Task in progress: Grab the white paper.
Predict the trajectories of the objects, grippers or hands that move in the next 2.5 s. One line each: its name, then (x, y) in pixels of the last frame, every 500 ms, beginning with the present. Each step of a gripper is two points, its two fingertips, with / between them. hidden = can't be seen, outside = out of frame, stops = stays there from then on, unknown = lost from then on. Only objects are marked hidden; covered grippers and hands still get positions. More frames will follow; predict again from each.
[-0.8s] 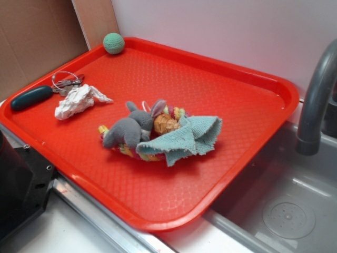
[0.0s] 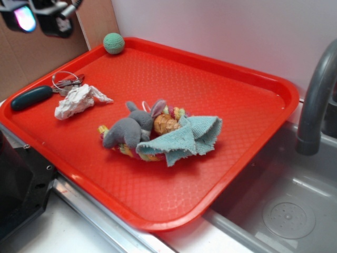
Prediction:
crumpled white paper: (79, 101) (81, 102) (83, 102) (73, 83) (55, 51) (41, 25)
robot's right gripper: (28, 30)/(60, 34) (47, 87)/(71, 91) (70, 97)/(92, 106) (84, 103)/(97, 109) (74, 82)/(83, 86) (36, 7)/(47, 6)

